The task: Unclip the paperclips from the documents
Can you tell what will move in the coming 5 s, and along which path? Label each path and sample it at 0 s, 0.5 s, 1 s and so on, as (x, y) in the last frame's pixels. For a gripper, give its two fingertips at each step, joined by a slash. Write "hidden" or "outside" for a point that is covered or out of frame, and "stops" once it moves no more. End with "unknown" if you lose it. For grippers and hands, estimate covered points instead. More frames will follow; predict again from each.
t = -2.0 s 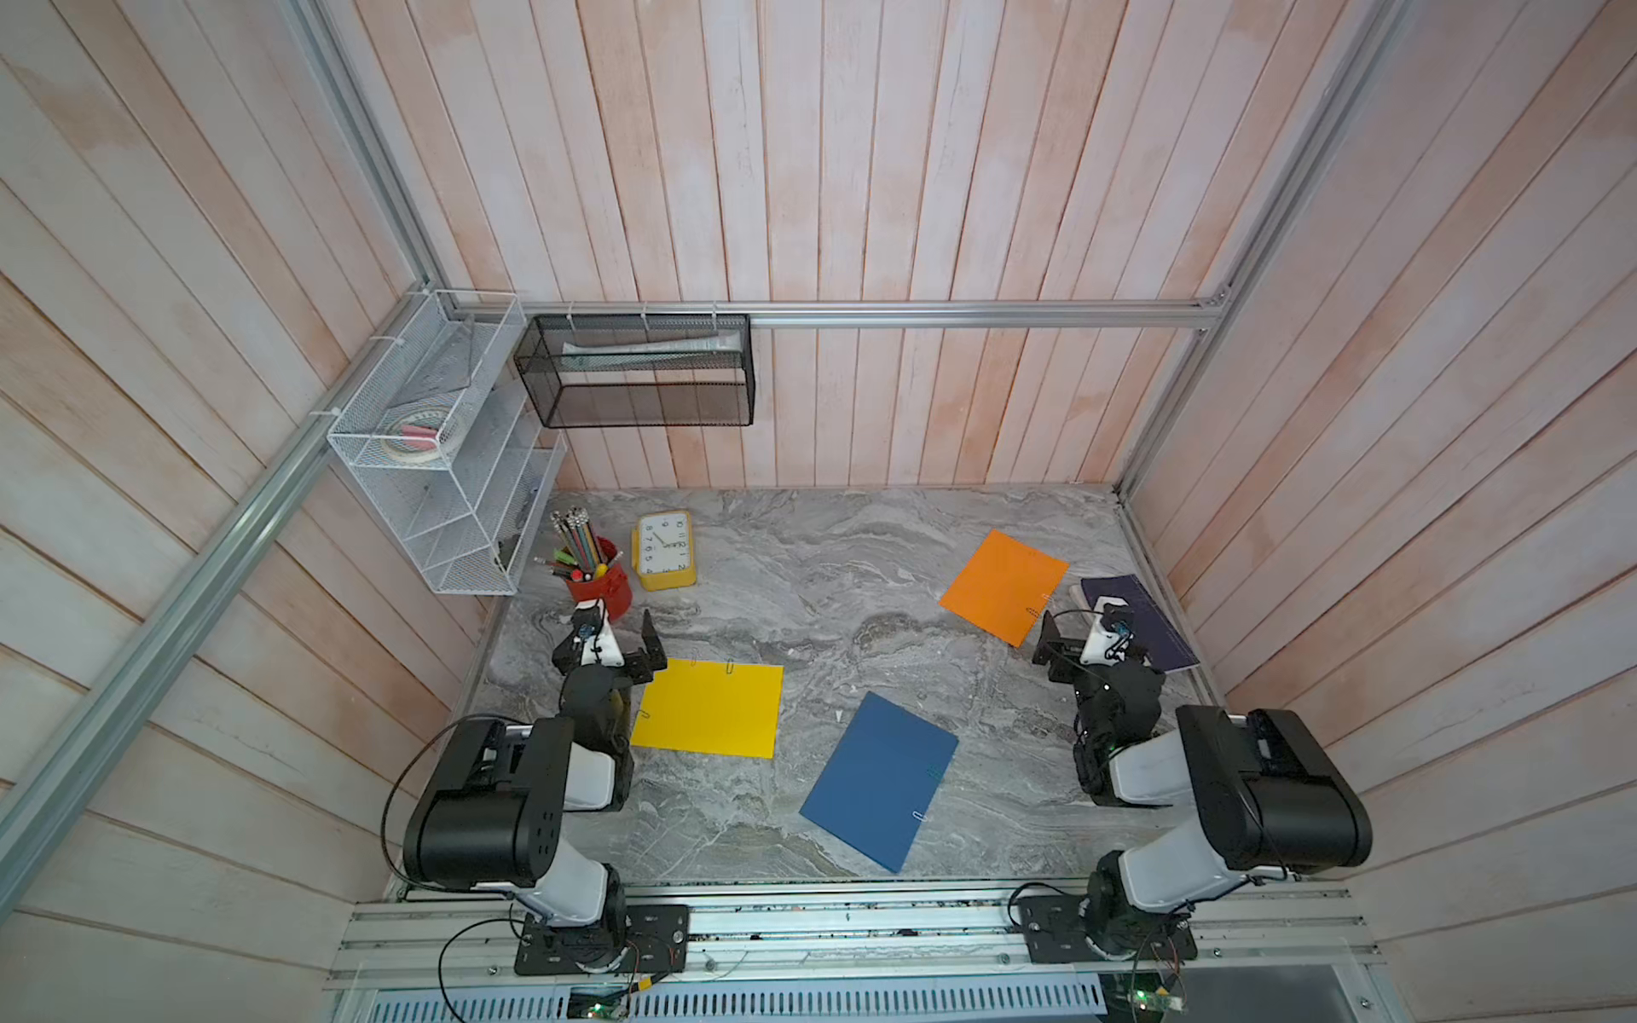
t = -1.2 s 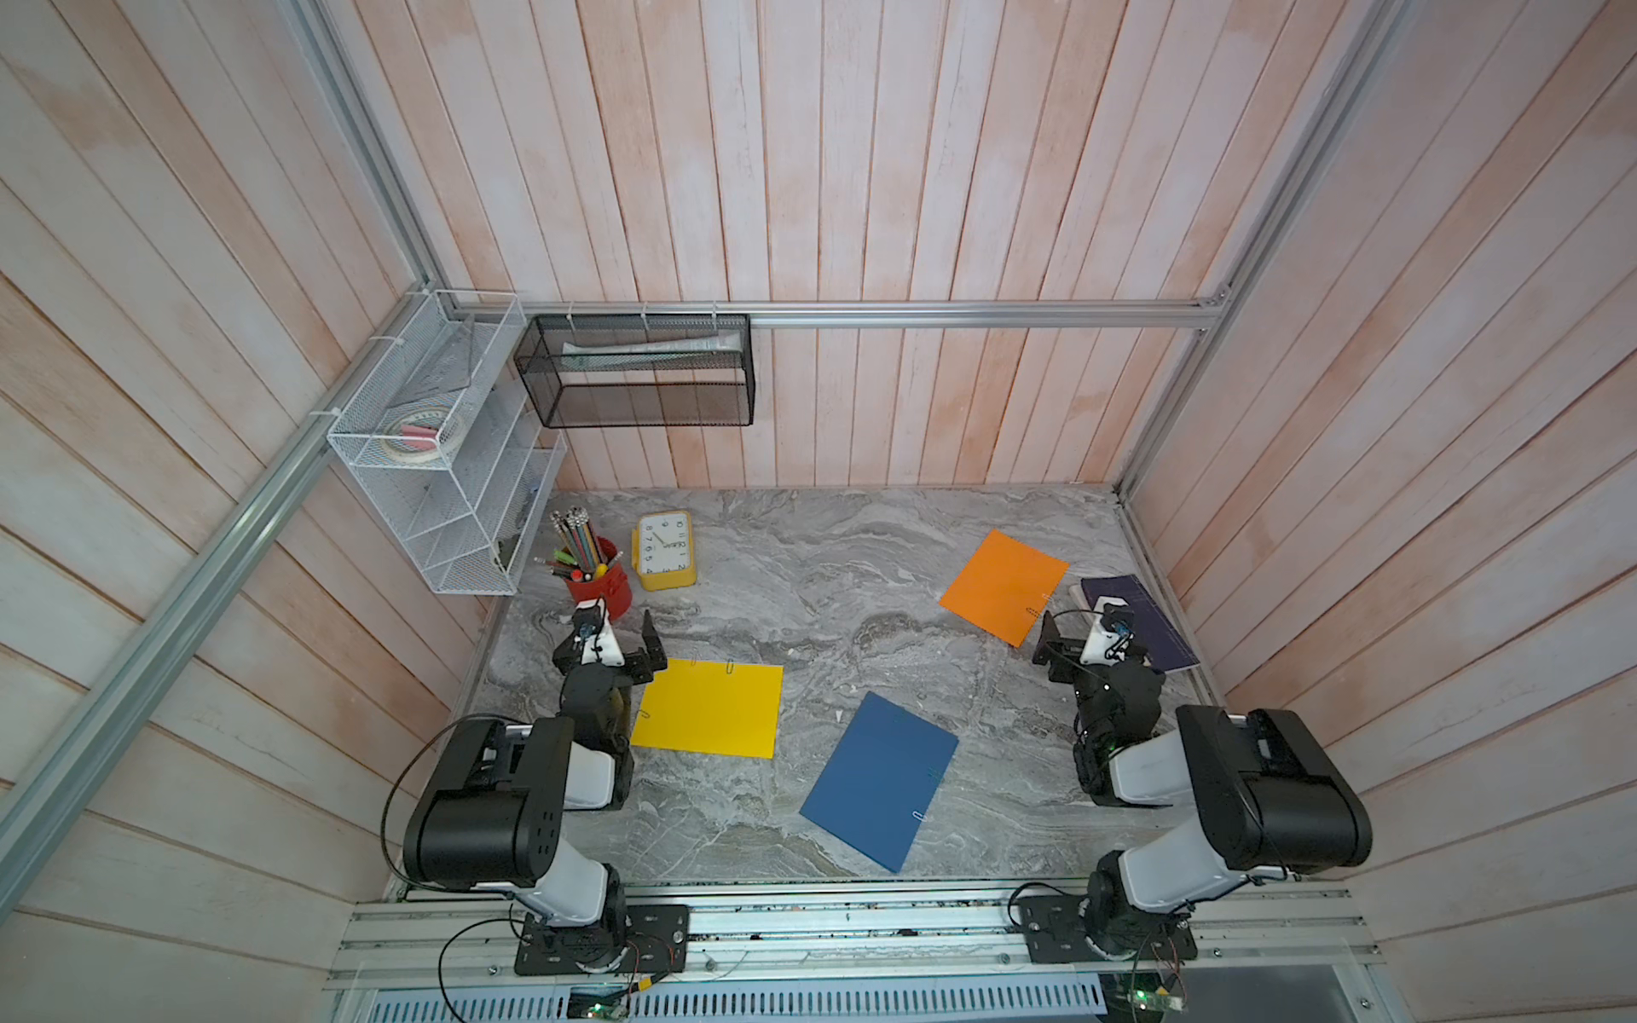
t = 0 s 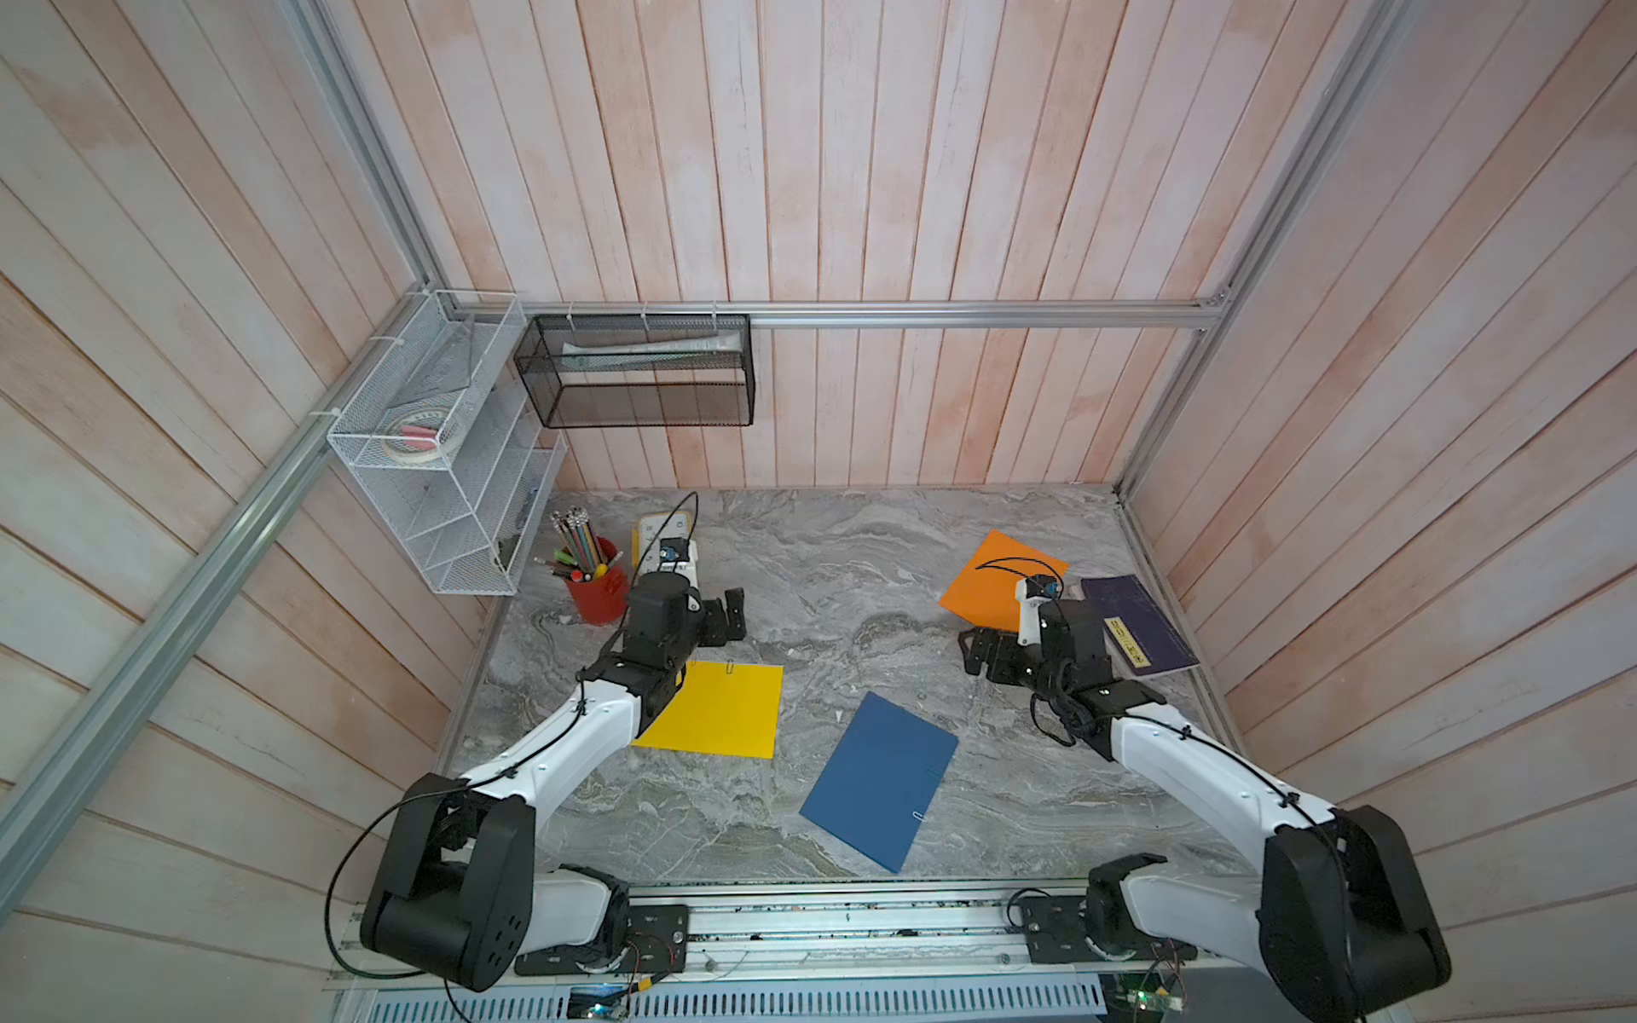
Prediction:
small paperclip: (939, 754) (939, 754) hidden (918, 729) (918, 729) hidden hidden hidden hidden hidden hidden
robot's left gripper: (679, 594)/(739, 592) (753, 658)/(809, 668) (777, 690)/(830, 705) (787, 715)/(839, 728) (809, 745)/(852, 752) (833, 749)/(870, 754) stops
robot's right gripper: (963, 635)/(1017, 643) (920, 724)/(963, 741) (912, 741)/(948, 762) (890, 708)/(927, 724) (912, 729)/(949, 739) (912, 758)/(948, 767) (903, 765)/(936, 774) (892, 756)/(926, 765) (886, 753)/(925, 763) (878, 748)/(919, 758) (875, 747)/(909, 757)

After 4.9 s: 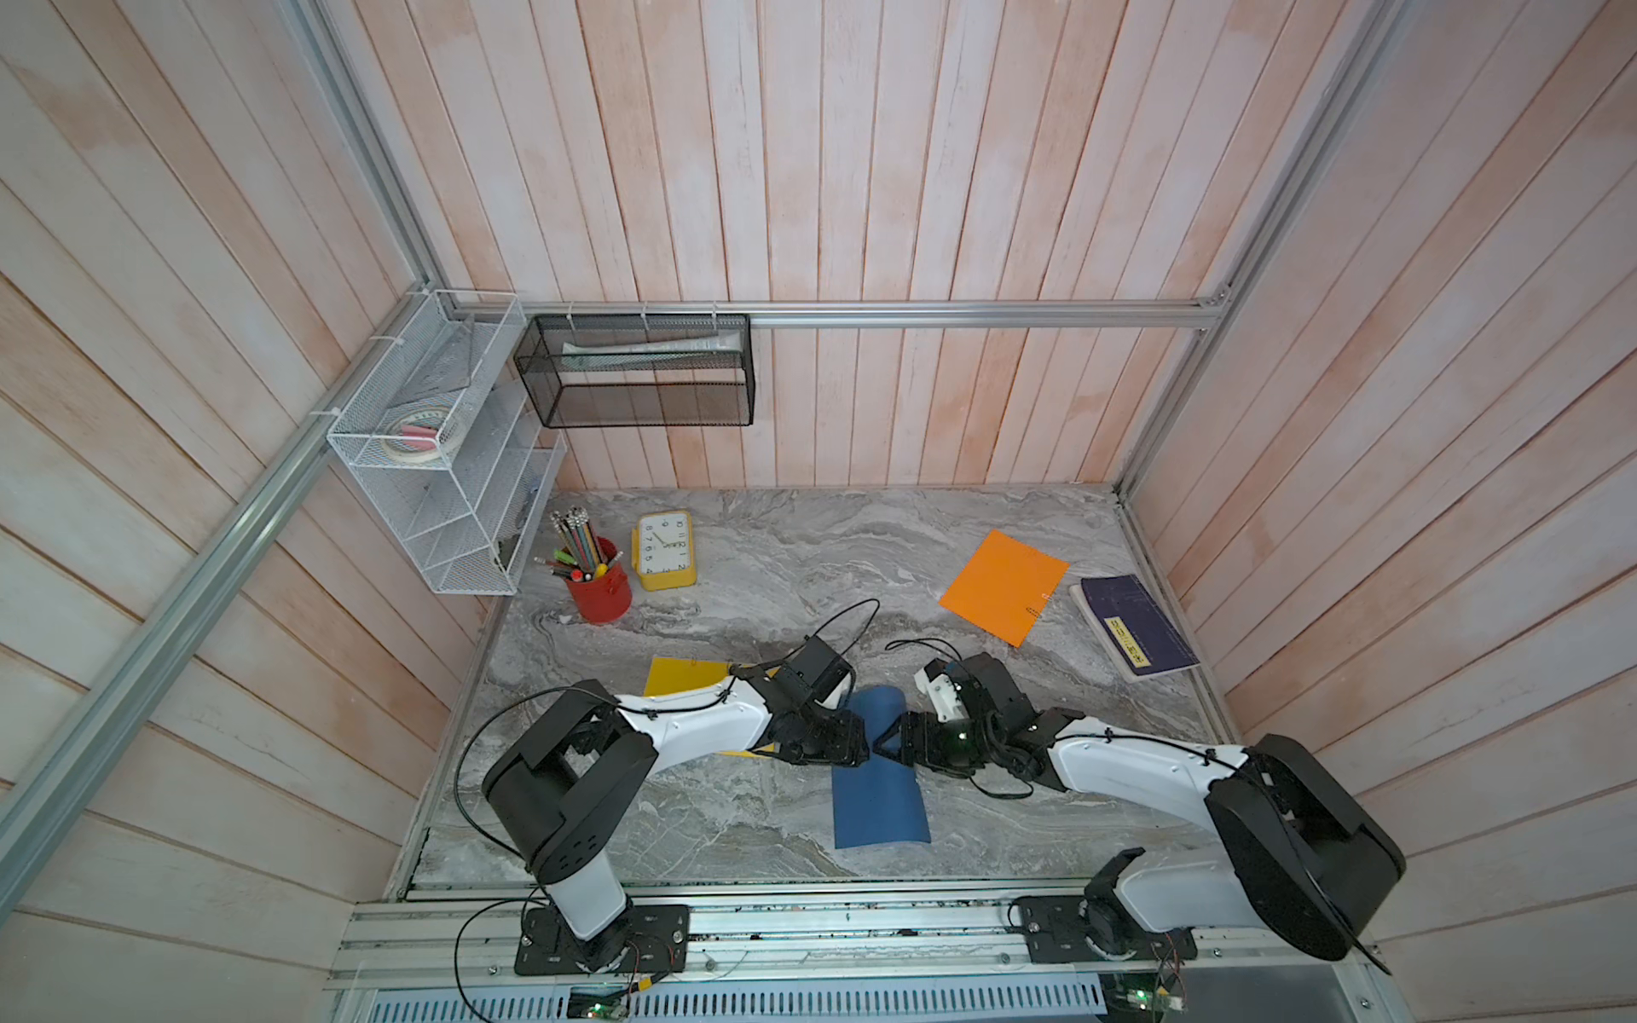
blue paper document: (877, 765) (877, 765) (875, 765) (876, 762) (886, 743) (895, 723) (891, 710) (880, 708) (870, 716) stops
robot's left gripper: (832, 755)/(867, 757) (834, 757)/(868, 758) (834, 757)/(868, 758) (834, 757)/(868, 758) (820, 736)/(855, 736) (823, 682)/(862, 684) (841, 659)/(874, 662) (857, 653)/(879, 656) stops
robot's right gripper: (875, 747)/(910, 756) (873, 748)/(902, 757) (875, 748)/(897, 755) (877, 747)/(894, 752) (887, 732)/(900, 737) (911, 700)/(920, 705) (907, 686)/(913, 688) (893, 693)/(899, 697) (884, 701)/(891, 704) stops

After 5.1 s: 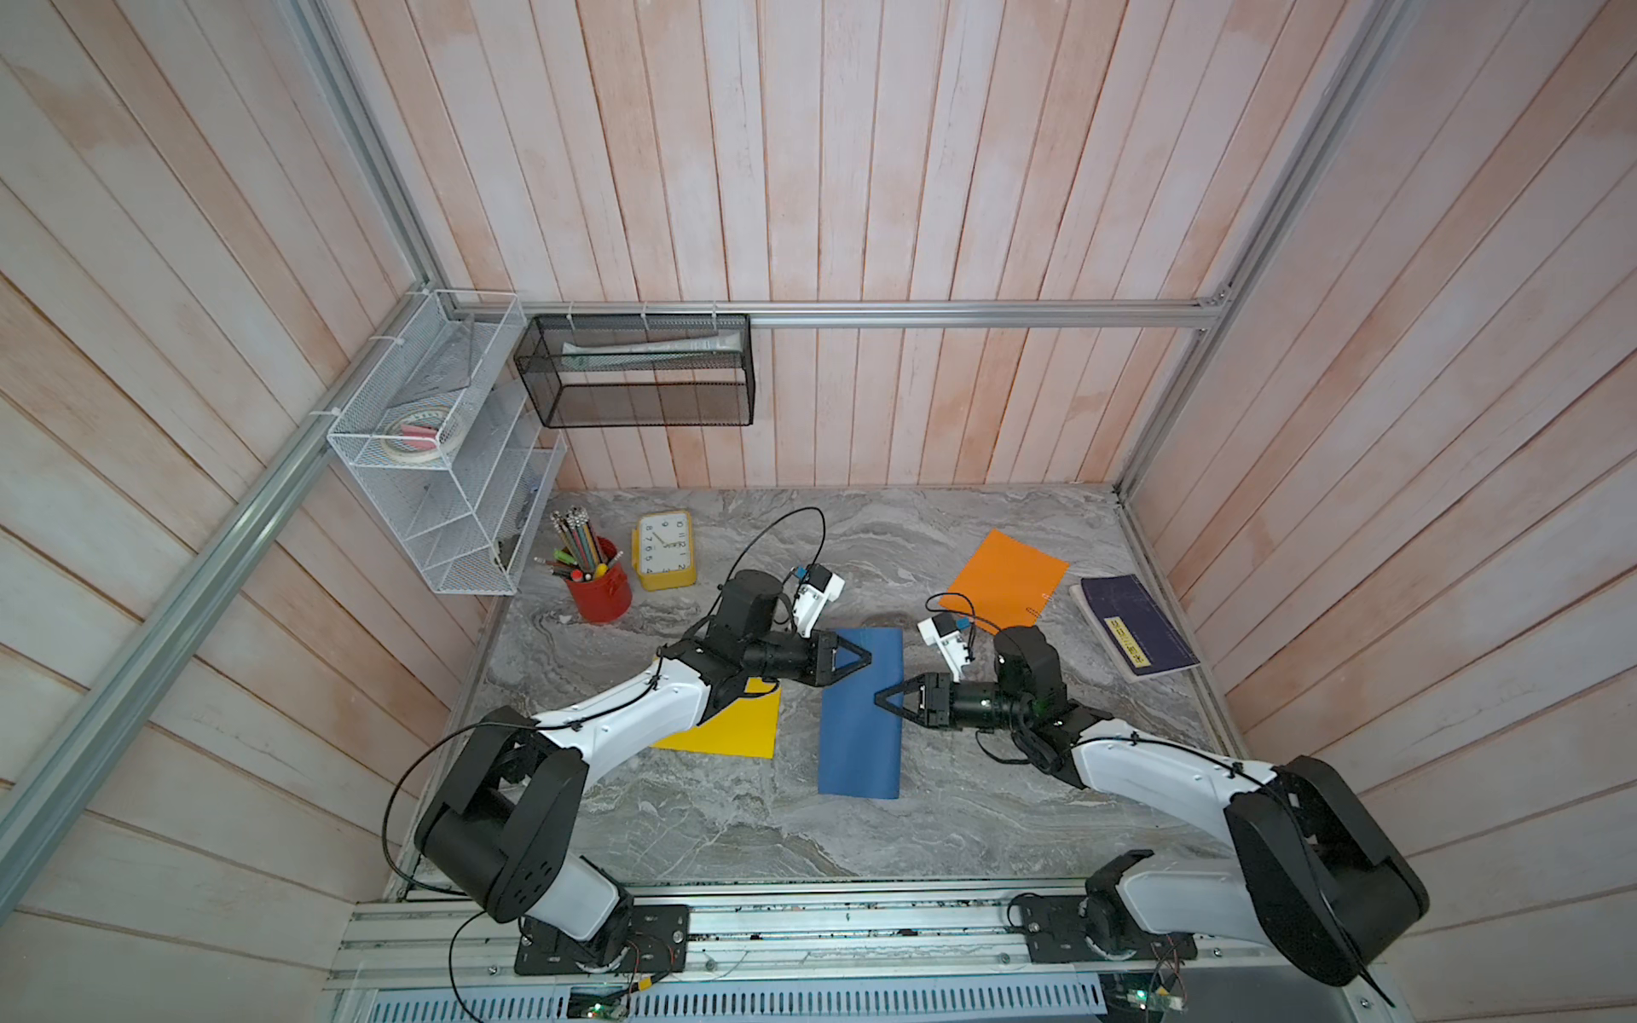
blue paper document: (862, 711) (862, 716) (852, 698) (836, 693) (836, 690) (837, 690) (841, 696) (845, 702) stops
small paperclip: hidden hidden (898, 650) (890, 652) (894, 654) (898, 658) (899, 670) (900, 682) stops
robot's right gripper: (876, 698)/(882, 700) (875, 699)/(883, 701) (893, 683)/(915, 682) (911, 658)/(941, 645) (901, 634)/(928, 610) (890, 639)/(907, 614) (883, 646)/(891, 621) (876, 657)/(881, 636) (877, 659)/(879, 644) stops

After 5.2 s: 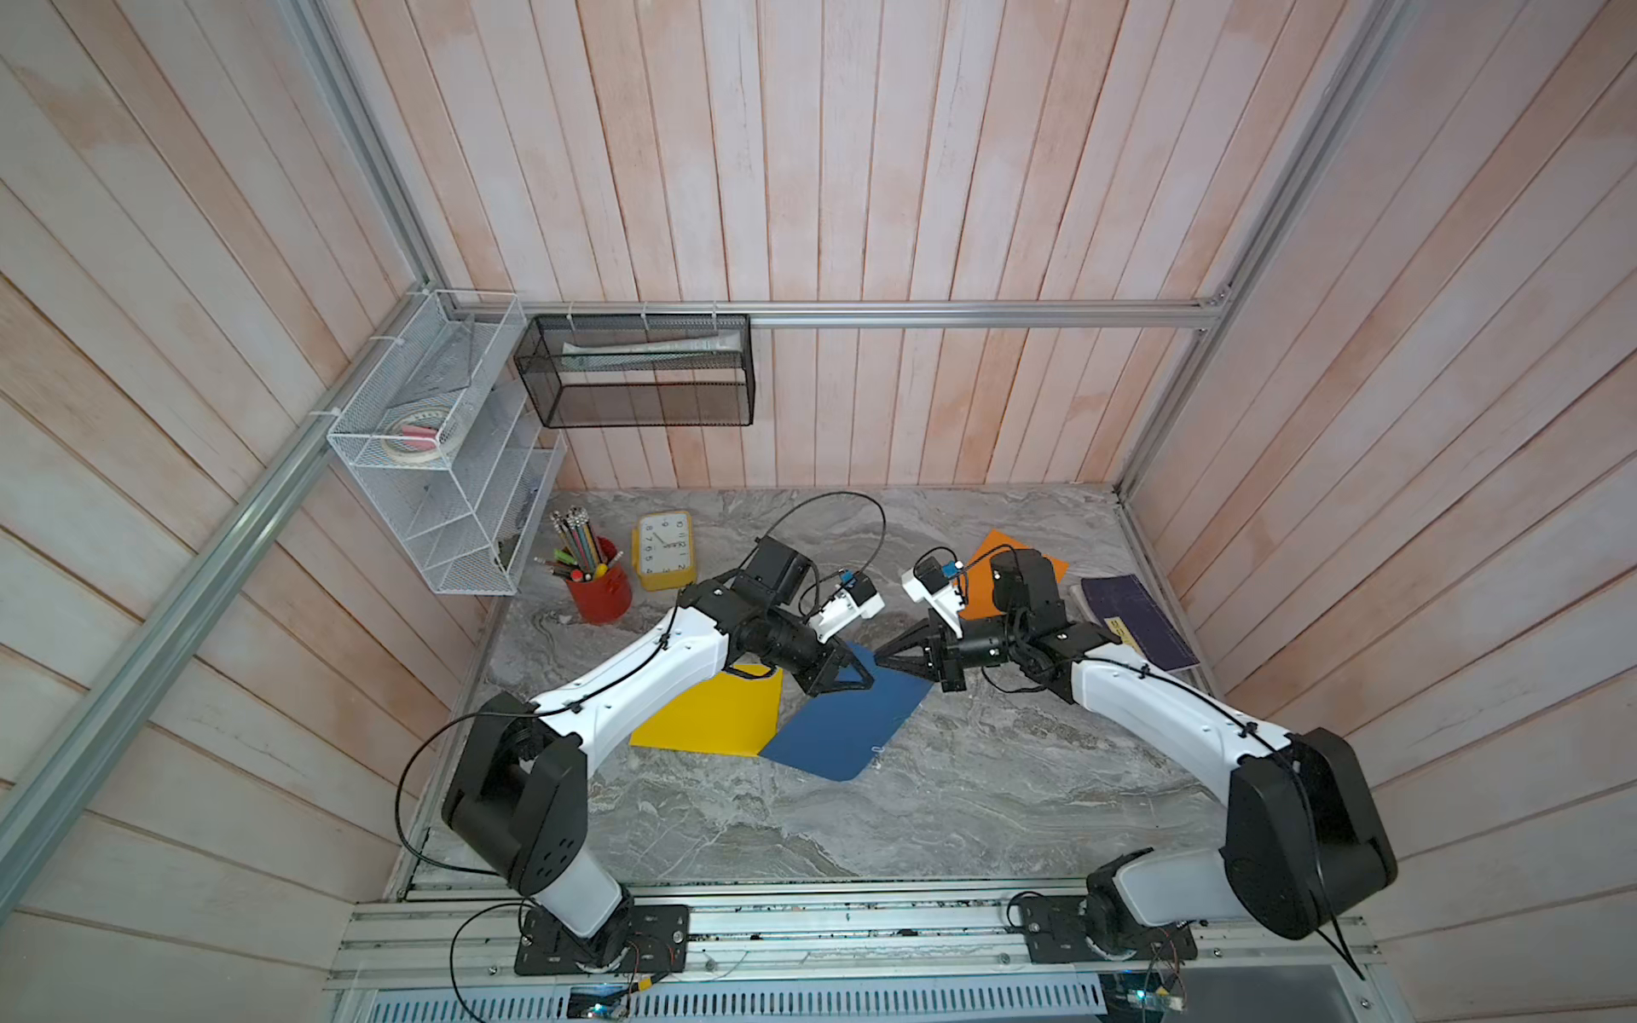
small paperclip: (900, 693) (900, 693) (895, 681) (891, 669) (888, 662) (888, 660) (890, 655) (939, 655) (989, 678) (1021, 711) (1041, 731)
robot's right gripper: (875, 659)/(875, 658) (877, 660)/(877, 659) (879, 659)/(879, 658) (882, 660)/(882, 659) (882, 660)/(882, 660) (883, 661)/(883, 659) (886, 655)/(886, 654) (935, 646)/(935, 646) (1014, 682)/(1014, 683) (1038, 704)/(1040, 706) (1038, 704)/(1052, 717)

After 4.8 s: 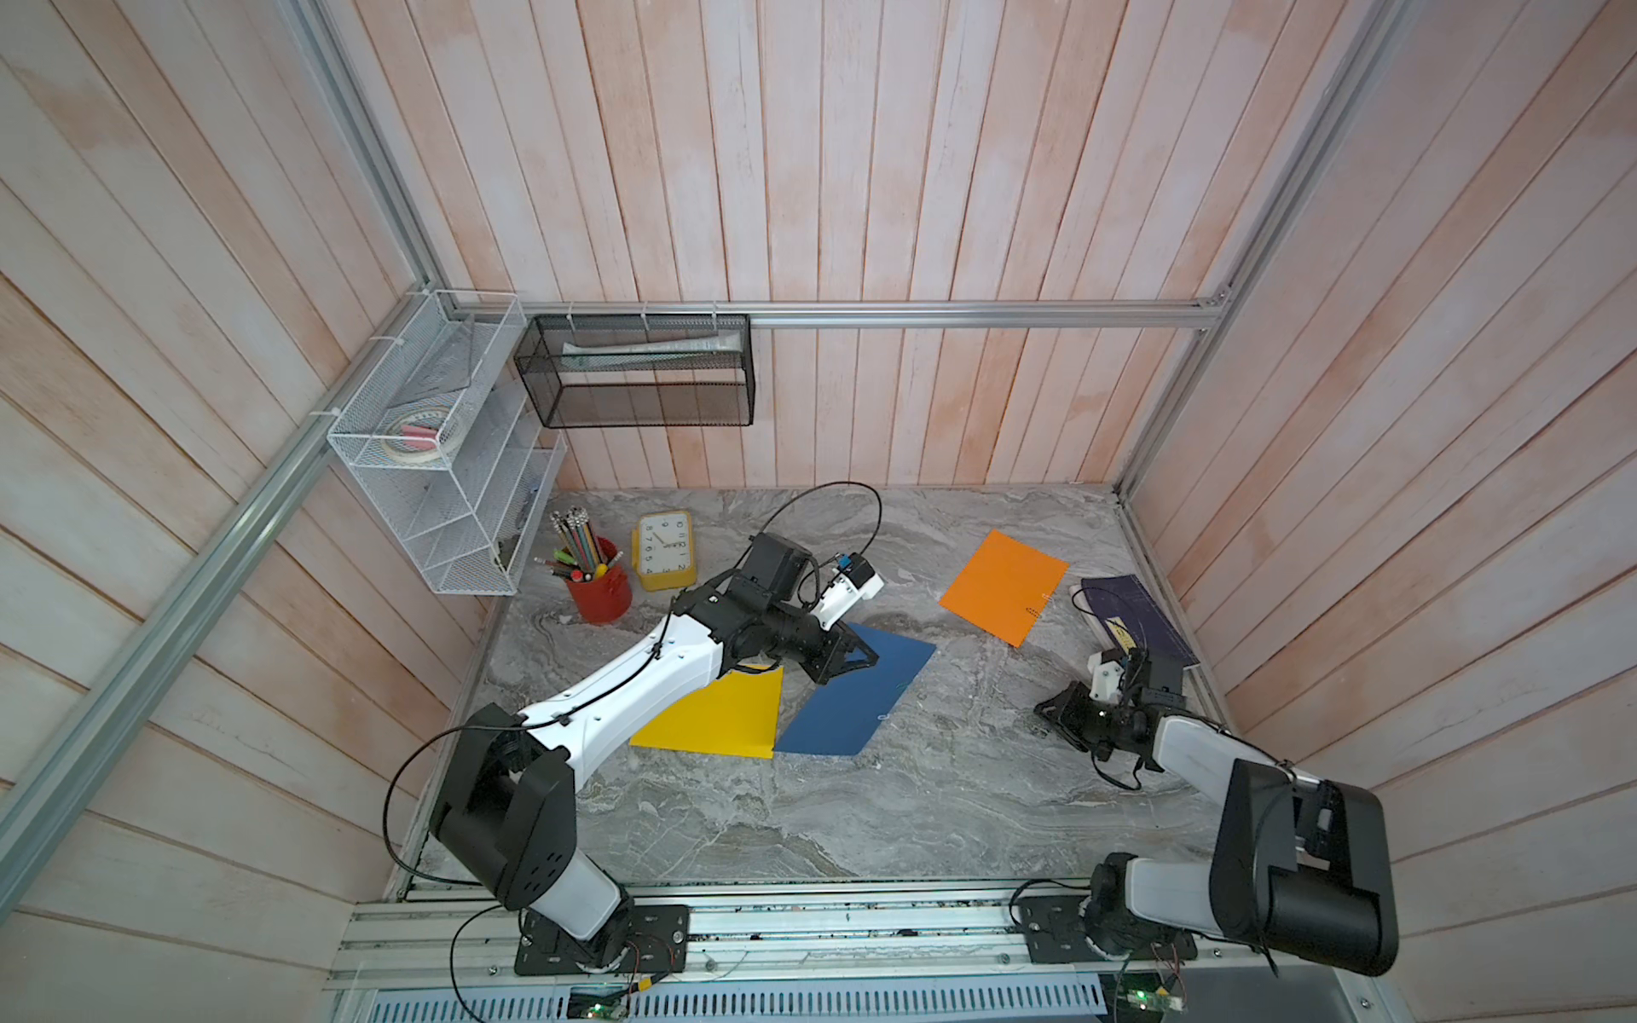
robot's right gripper: (1038, 710)/(1046, 717) (1030, 695)/(1049, 708) (957, 640)/(983, 635) (926, 649)/(942, 625) (919, 650)/(922, 632) (918, 644)/(918, 643) (922, 638)/(922, 637) (922, 638)/(922, 637) (922, 651)/(922, 633) (921, 665)/(919, 649) (919, 664)/(918, 657)

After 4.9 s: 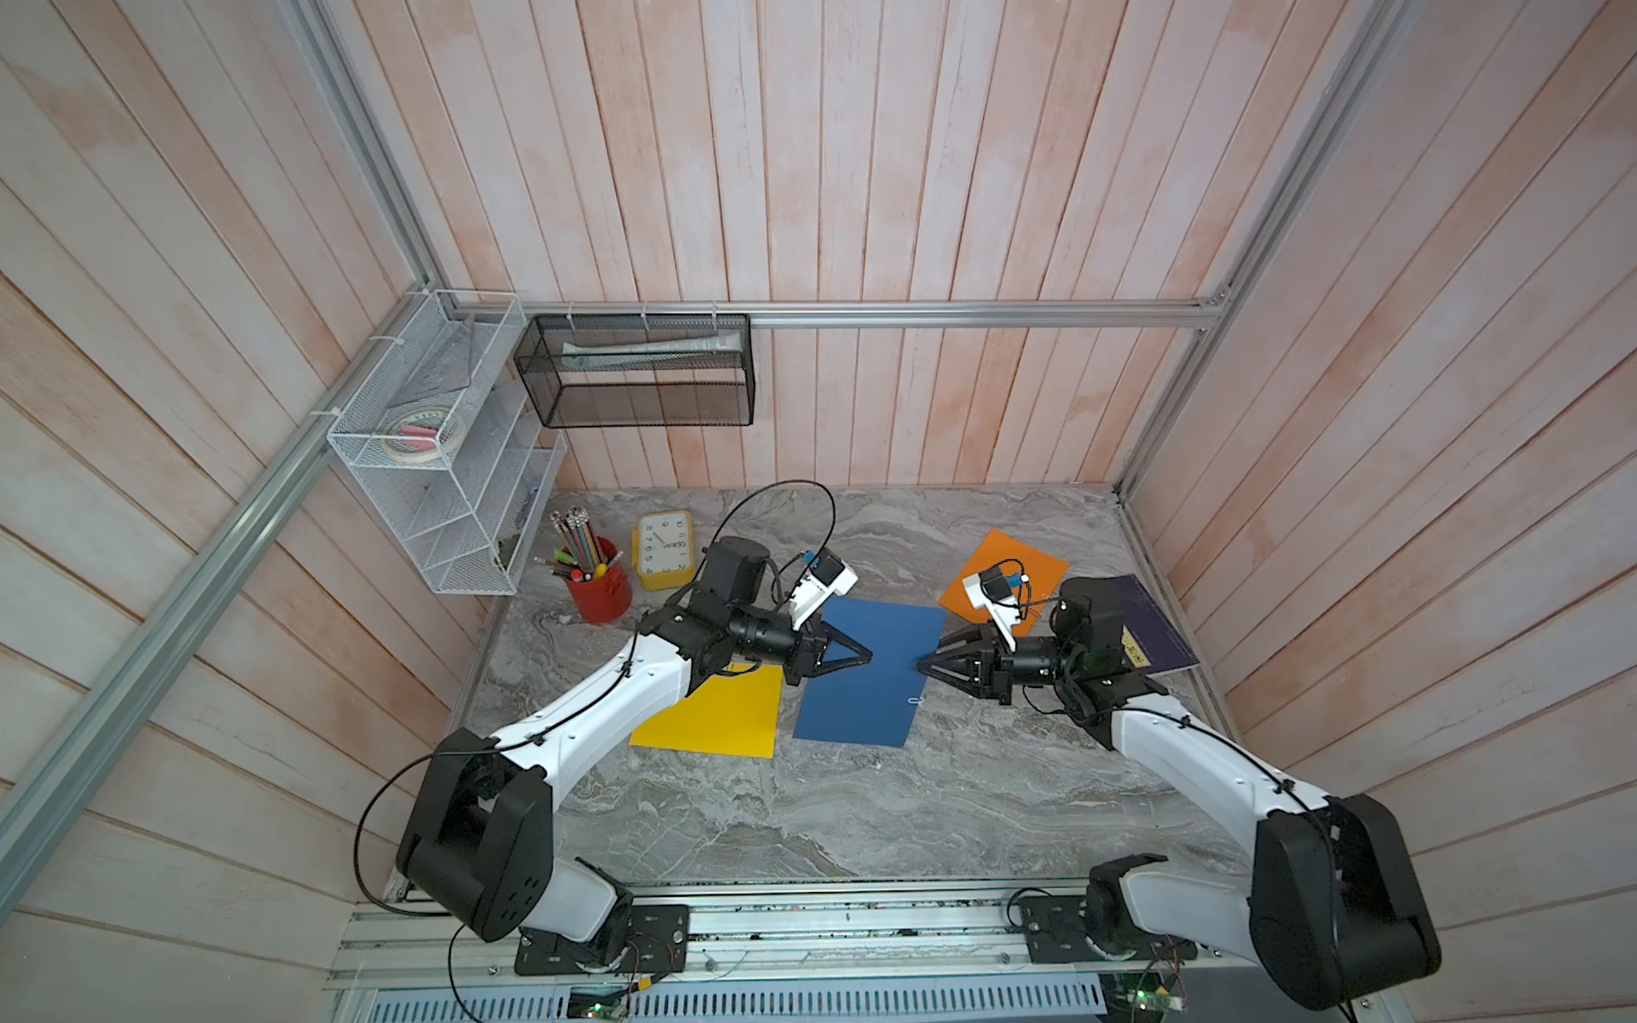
robot's right gripper: (920, 665)/(918, 655) (919, 663)/(918, 659) (918, 666)/(917, 663) (917, 667)/(916, 664) (916, 666)/(916, 665) (916, 668)/(916, 667) (916, 667)/(916, 666) (916, 668)/(916, 667) (919, 668)/(919, 665) (927, 660)/(927, 658) (987, 649)/(988, 649)

